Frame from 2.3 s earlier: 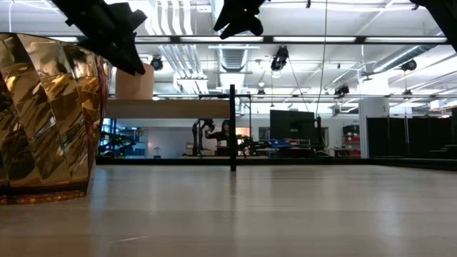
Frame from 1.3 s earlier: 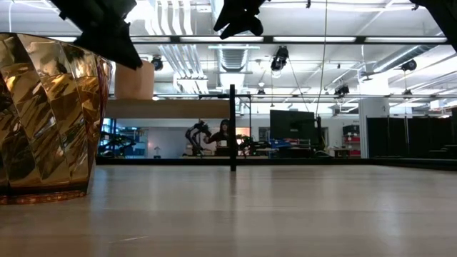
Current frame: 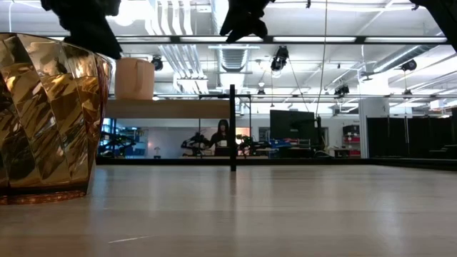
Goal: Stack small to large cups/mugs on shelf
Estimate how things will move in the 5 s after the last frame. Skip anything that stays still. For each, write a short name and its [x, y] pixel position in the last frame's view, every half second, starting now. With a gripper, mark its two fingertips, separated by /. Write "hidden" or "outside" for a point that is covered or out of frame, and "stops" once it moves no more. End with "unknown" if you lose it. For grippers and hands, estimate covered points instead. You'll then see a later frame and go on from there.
amber faceted glass cup: [46, 116] [46, 116] [46, 116] [46, 116] [46, 116] [46, 116] [46, 116] [46, 116] [47, 116] [52, 110] [79, 57]
robot's left gripper: [120, 47]/[121, 43] [100, 27]/[95, 20] [95, 34]/[90, 27] [93, 35]/[87, 26] [92, 58]/[87, 50] [103, 51]/[98, 44] [97, 65]/[93, 59] [94, 72]/[90, 66] [95, 80]/[91, 75] [100, 84]/[98, 82] [124, 26]/[124, 26]
robot's right gripper: [221, 35]/[226, 42] [232, 41]/[236, 48] [229, 26]/[233, 35] [228, 12]/[231, 23] [228, 6]/[231, 18] stops

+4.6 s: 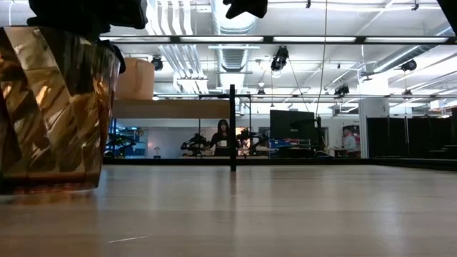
amber faceted glass cup: [53, 109] [86, 44] [151, 24] [182, 26] [189, 37] [193, 62] [186, 70] stops
robot's left gripper: [99, 80]/[99, 80] [123, 15]/[123, 15] outside [176, 8]/[176, 8] [177, 25]/[177, 25] [182, 46]/[182, 46] [178, 56]/[178, 56] [173, 58]/[173, 58] [173, 59]/[173, 59] [178, 62]/[178, 62] [179, 61]/[182, 59]
robot's right gripper: [227, 5]/[228, 17] [228, 6]/[230, 17] outside outside outside outside stops

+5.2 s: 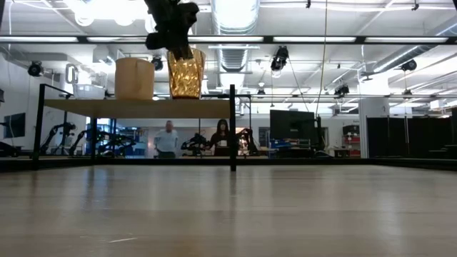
robot's left gripper: [184, 55]/[186, 52] [175, 23]/[177, 20] [144, 20]/[146, 16] [136, 33]/[138, 30] [139, 34]/[140, 31] [119, 8]/[121, 5] outside outside outside [97, 19]/[96, 14] [112, 45]/[111, 40]
robot's right gripper: outside outside outside outside outside outside outside/[349, 3] [351, 0]/[350, 13] outside/[348, 6] outside/[347, 9] outside/[335, 11]

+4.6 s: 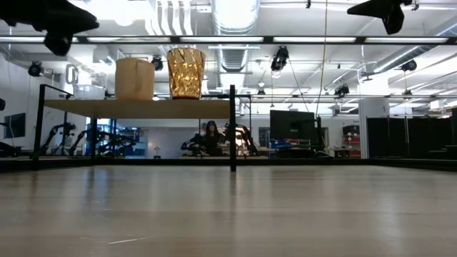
robot's left gripper: [102, 22]/[101, 17] [114, 46]/[112, 42] [109, 48]/[107, 44] [96, 48]/[95, 46] [103, 59]/[102, 57] [109, 62]/[108, 60] [109, 69]/[108, 67] [109, 71]/[108, 69] [110, 63]/[109, 61] stops
robot's right gripper: outside/[346, 11] outside/[334, 4] outside/[341, 11] outside/[354, 14] [362, 3]/[356, 18] [362, 3]/[356, 18] [362, 4]/[356, 19] [369, 6]/[360, 20] [368, 21]/[358, 34] [366, 30]/[356, 41] [366, 30]/[357, 40]

